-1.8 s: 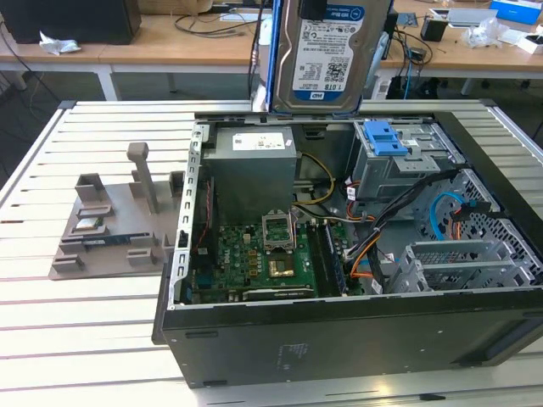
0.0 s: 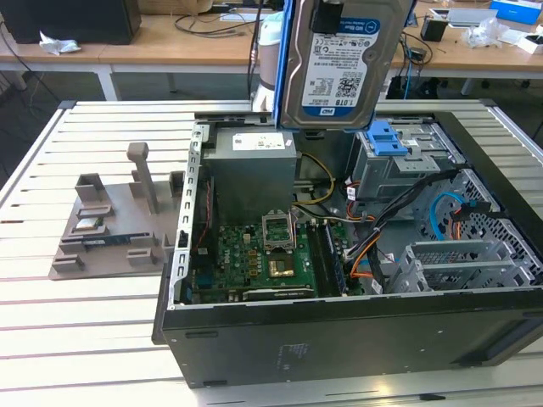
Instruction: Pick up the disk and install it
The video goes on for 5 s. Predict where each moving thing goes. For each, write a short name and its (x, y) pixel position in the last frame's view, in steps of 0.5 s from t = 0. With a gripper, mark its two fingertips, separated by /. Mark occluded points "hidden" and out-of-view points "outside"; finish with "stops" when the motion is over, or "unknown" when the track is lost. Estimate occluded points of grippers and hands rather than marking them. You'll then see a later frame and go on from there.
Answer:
hard disk in blue caddy: (336, 58) (338, 61) (342, 64) (347, 69) (352, 73) (360, 79) (370, 87) (382, 96) (395, 105) (408, 115) (421, 124)
gripper: (314, 22)/(320, 34) (316, 25)/(322, 37) (319, 28)/(325, 41) (323, 33)/(330, 46) (326, 35)/(333, 49) (333, 42)/(340, 56) (344, 50)/(352, 66) (353, 59)/(362, 76) (370, 66)/(380, 84) (388, 78)/(399, 97) (399, 93)/(412, 113)

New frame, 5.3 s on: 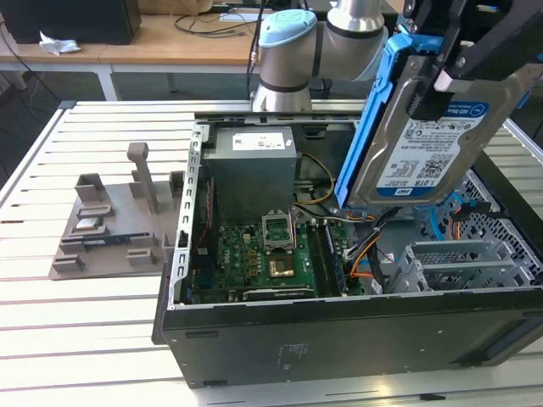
hard disk in blue caddy: (429, 130) (443, 137) (454, 139) (468, 142) (485, 145) (495, 153) (500, 162) (501, 169) (502, 179) (504, 185) (505, 187)
gripper: (404, 98)/(418, 119) (418, 104)/(433, 125) (429, 106)/(444, 128) (446, 108)/(463, 130) (466, 111)/(484, 133) (480, 120)/(499, 142) (480, 126)/(497, 149) (483, 133)/(498, 155) (486, 148)/(500, 171) (488, 156)/(502, 178) (487, 157)/(501, 178)

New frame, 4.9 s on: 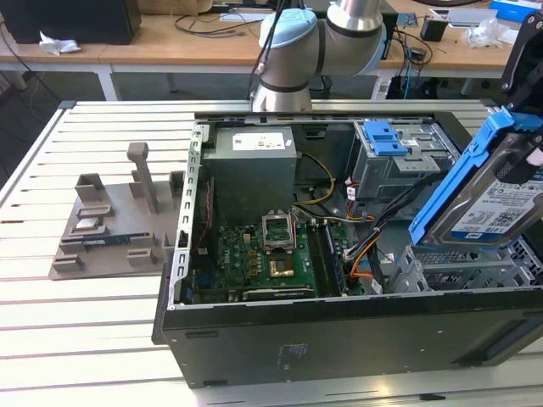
hard disk in blue caddy: (505, 187) (506, 191) (507, 193) (507, 193) (507, 193) (507, 194) (505, 198) (506, 200) (505, 203) (502, 206) (497, 212)
gripper: (486, 157)/(500, 178) (490, 161)/(503, 182) (490, 165)/(503, 186) (490, 165)/(503, 186) (490, 165)/(503, 186) (490, 165)/(504, 186) (488, 169)/(501, 190) (491, 170)/(505, 191) (488, 174)/(502, 195) (484, 179)/(497, 200) (480, 184)/(493, 205)

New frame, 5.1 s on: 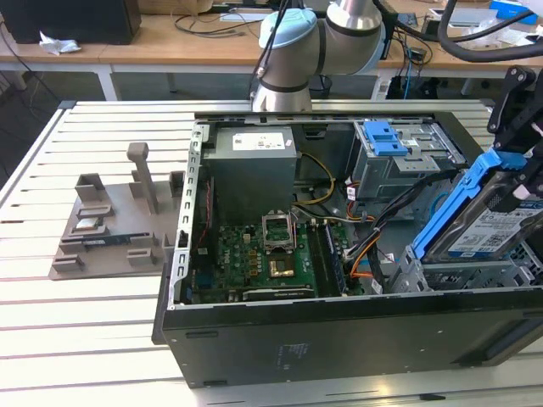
hard disk in blue caddy: (495, 215) (492, 220) (487, 227) (479, 236) (468, 248) (457, 261) (446, 273) stops
gripper: (478, 186)/(491, 207) (473, 193)/(485, 214) (472, 194)/(484, 215) (471, 191)/(486, 218) (471, 193)/(485, 216) (476, 202)/(479, 208) (477, 205)/(477, 205) (477, 205)/(477, 206) (481, 205)/(481, 206) (486, 199)/(487, 200) (494, 198)/(494, 198)

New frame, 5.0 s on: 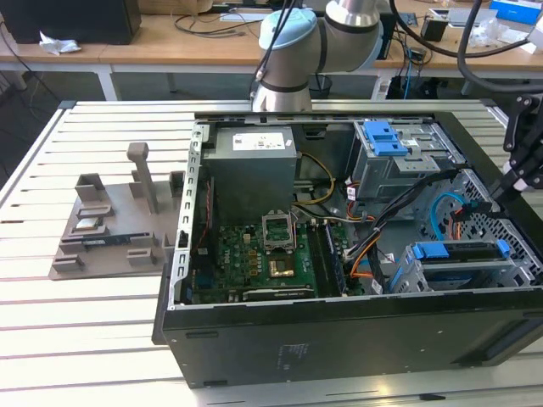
gripper: (494, 198)/(494, 198) (493, 200)/(493, 200) (493, 200)/(493, 200) (489, 193)/(497, 207) (484, 190)/(492, 204) (476, 191)/(484, 204) (473, 197)/(481, 209) (473, 199)/(481, 211) (475, 202)/(479, 208) (476, 203)/(478, 207) (478, 208)/(481, 212)

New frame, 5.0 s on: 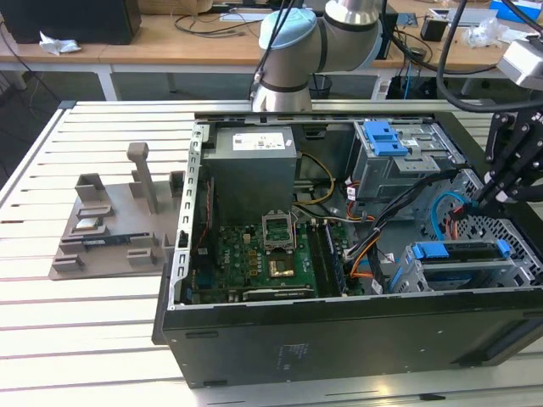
black power connector with colored wires: (476, 209) (477, 220) (479, 231) (479, 236) (478, 238) stops
gripper: (478, 208)/(481, 212) (482, 220)/(484, 225) (482, 231)/(485, 235) (480, 234)/(482, 238) (478, 236)/(480, 240) (476, 237)/(479, 241) (476, 238)/(479, 242) (476, 240)/(478, 244) (475, 240)/(478, 244) (475, 236)/(481, 245) (487, 226)/(487, 226)

